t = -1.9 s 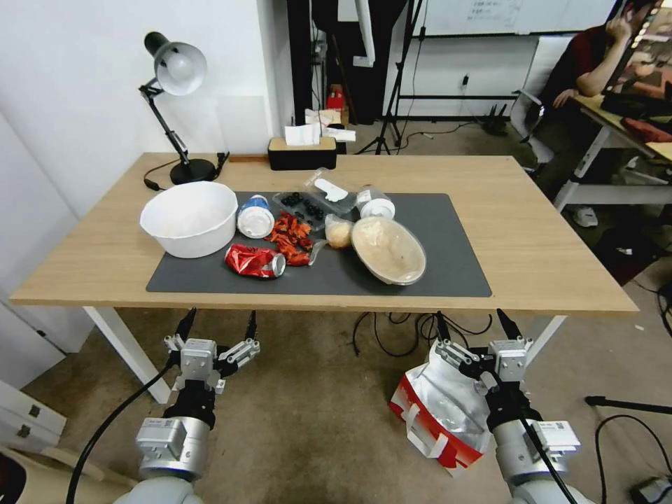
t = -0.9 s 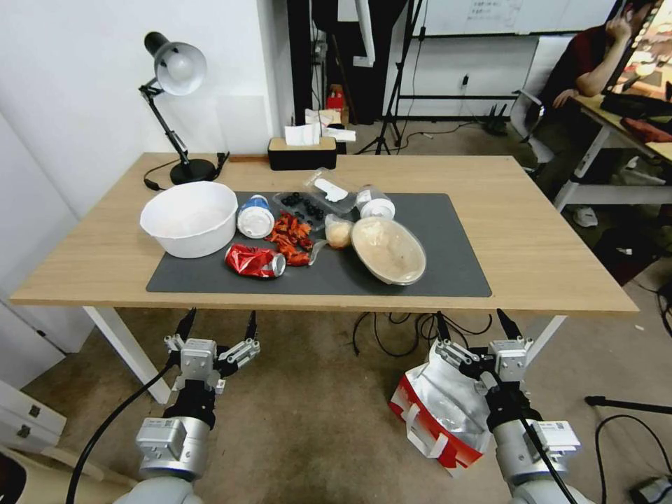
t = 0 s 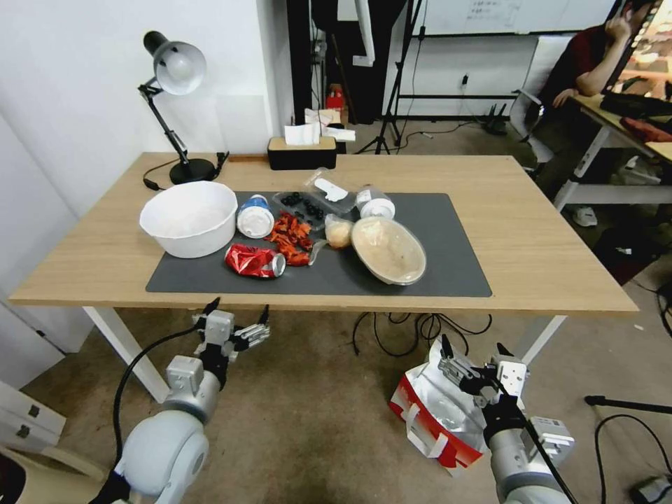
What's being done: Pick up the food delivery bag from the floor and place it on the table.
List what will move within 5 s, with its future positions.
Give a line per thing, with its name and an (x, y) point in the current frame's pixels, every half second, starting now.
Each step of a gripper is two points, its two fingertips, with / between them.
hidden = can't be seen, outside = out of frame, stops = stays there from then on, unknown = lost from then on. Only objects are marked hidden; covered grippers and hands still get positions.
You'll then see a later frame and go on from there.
red and white food delivery bag: (443, 408) (443, 408) (443, 408) (443, 408) (443, 408) (443, 408) (445, 406) (447, 404) (449, 401) (452, 398) (454, 396)
robot's left gripper: (223, 297)/(269, 305) (222, 295)/(268, 302) (219, 298)/(266, 304) (192, 300)/(241, 299) (189, 304)/(239, 304) (198, 311)/(248, 314) (198, 313)/(248, 318) stops
robot's right gripper: (497, 343)/(443, 335) (501, 340)/(447, 331) (509, 340)/(455, 331) (510, 338)/(456, 330) (509, 340)/(455, 333) (509, 341)/(455, 335) (509, 339)/(455, 333) (513, 341)/(458, 335) (508, 340)/(454, 335) (500, 334)/(448, 334) (503, 334)/(450, 334)

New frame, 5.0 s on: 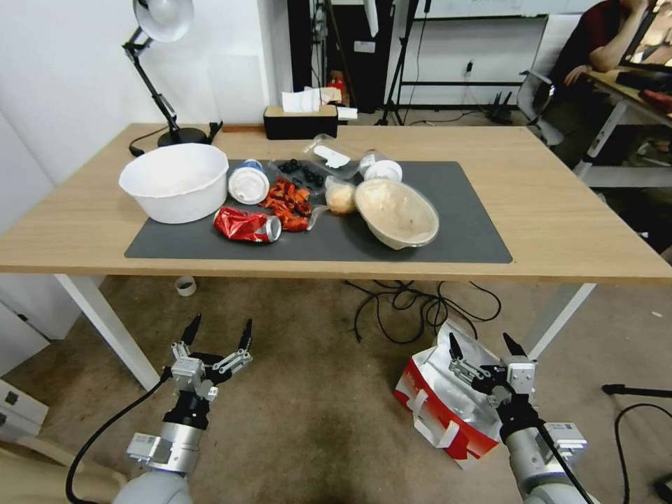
red and white food delivery bag: (454, 396) (457, 394) (461, 391) (464, 388) (467, 386) (470, 383) (473, 379) (476, 375) (479, 371) (483, 368) (487, 364)

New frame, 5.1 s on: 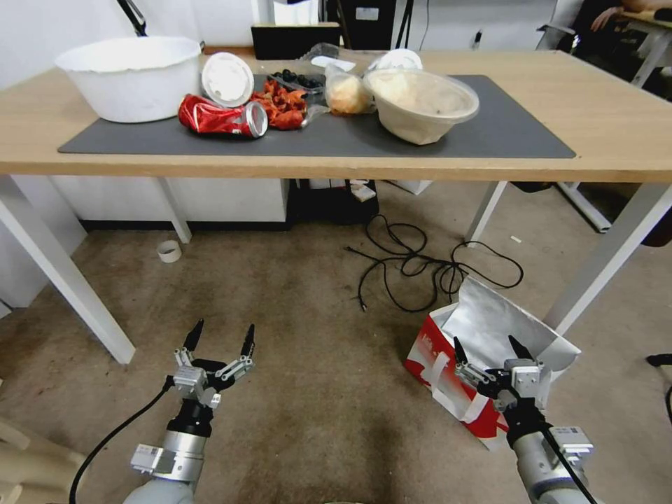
red and white food delivery bag: (487, 363) (489, 360) (490, 358) (491, 356) (491, 356) (491, 356) (491, 356) (491, 356) (490, 355) (482, 341) (468, 340)
robot's right gripper: (508, 336)/(455, 338) (507, 337)/(454, 338) (509, 337)/(455, 339) (528, 311)/(472, 317) (551, 267)/(505, 289) (519, 265)/(485, 289) (515, 280)/(484, 303) (505, 293)/(486, 307) (497, 297)/(496, 298) (488, 290)/(488, 290) (477, 296)/(477, 296)

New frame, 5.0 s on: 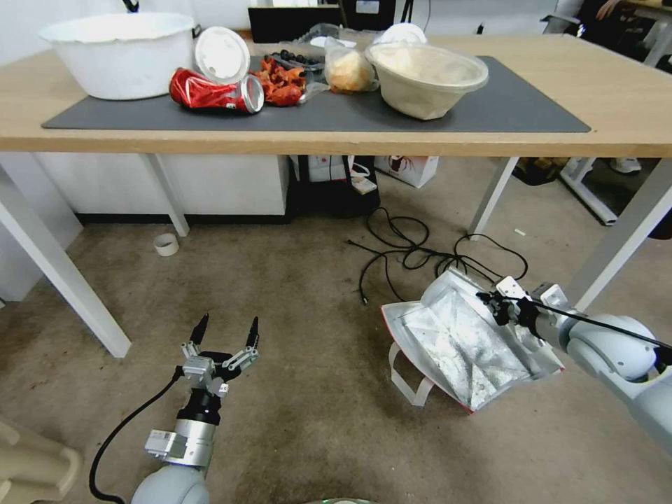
red and white food delivery bag: (468, 340) (468, 343) (469, 343) (469, 342) (462, 366) (457, 402) (469, 418) (466, 420) stops
robot's right gripper: (477, 296)/(477, 296) (476, 299)/(476, 299) (477, 302)/(476, 302) (479, 300)/(479, 300) (468, 308)/(467, 308) (448, 317)/(448, 318) (448, 335)/(448, 335) stops

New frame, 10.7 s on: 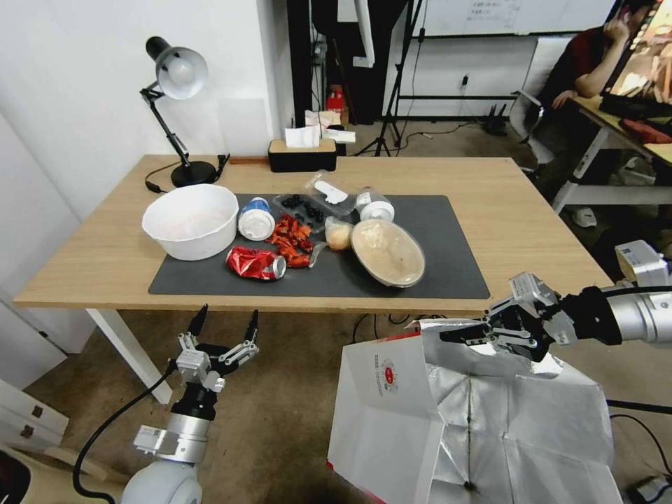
red and white food delivery bag: (471, 426) (470, 425) (468, 423) (450, 358) (432, 294) (457, 247) (511, 214) (565, 180) (563, 175) (548, 177) (536, 179)
robot's right gripper: (445, 338)/(445, 338) (444, 338)/(444, 339) (442, 332)/(442, 333) (442, 246)/(442, 246) (449, 199)/(449, 199) (546, 43)/(546, 43) (671, 21)/(671, 21) (661, 105)/(660, 105) (625, 149)/(625, 149) (573, 120)/(573, 120) (582, 98)/(582, 98)

